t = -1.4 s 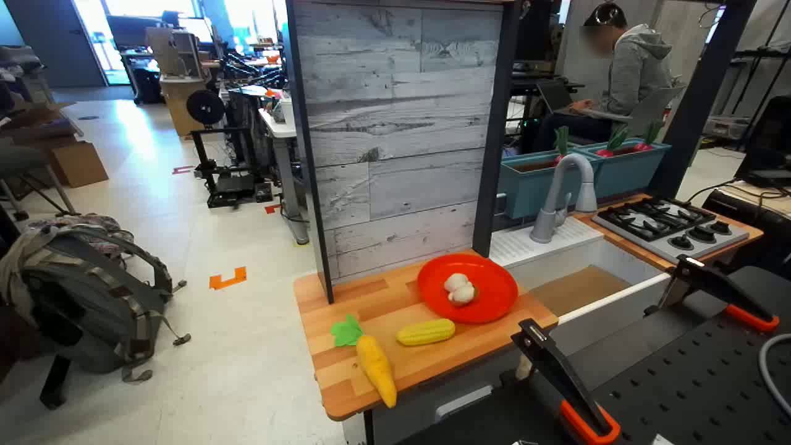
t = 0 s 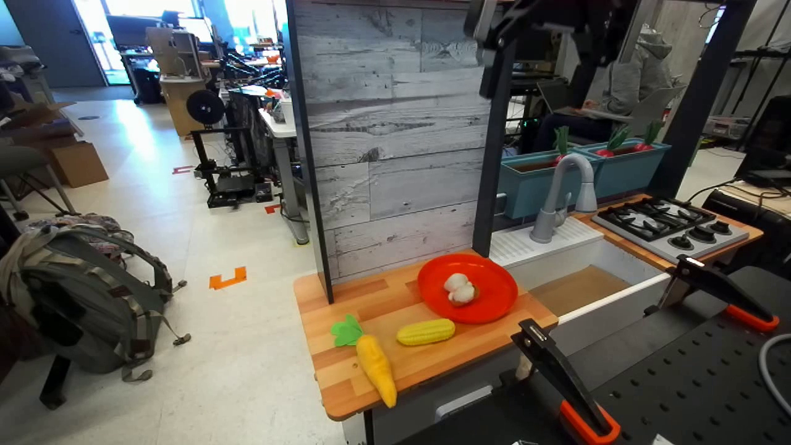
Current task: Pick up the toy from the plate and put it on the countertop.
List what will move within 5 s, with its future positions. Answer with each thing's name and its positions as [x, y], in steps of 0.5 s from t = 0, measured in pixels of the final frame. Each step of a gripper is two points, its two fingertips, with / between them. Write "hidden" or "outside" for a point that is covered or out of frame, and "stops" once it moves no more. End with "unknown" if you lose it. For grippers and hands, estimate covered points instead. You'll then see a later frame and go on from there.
small gray plush toy: [460, 289] [460, 289] [460, 289] [460, 289] [457, 289] [451, 287] [445, 269] [404, 271] [391, 288] [393, 301] [394, 304]
gripper: [570, 106]/[491, 98] [524, 196]/[462, 190] [491, 245]/[437, 240] [486, 278]/[438, 273] [473, 295]/[439, 293] [456, 293]/[446, 292] [447, 276]/[438, 276] [402, 271]/[393, 271] [391, 296]/[382, 296] [403, 304]/[382, 305] [413, 286]/[364, 289]

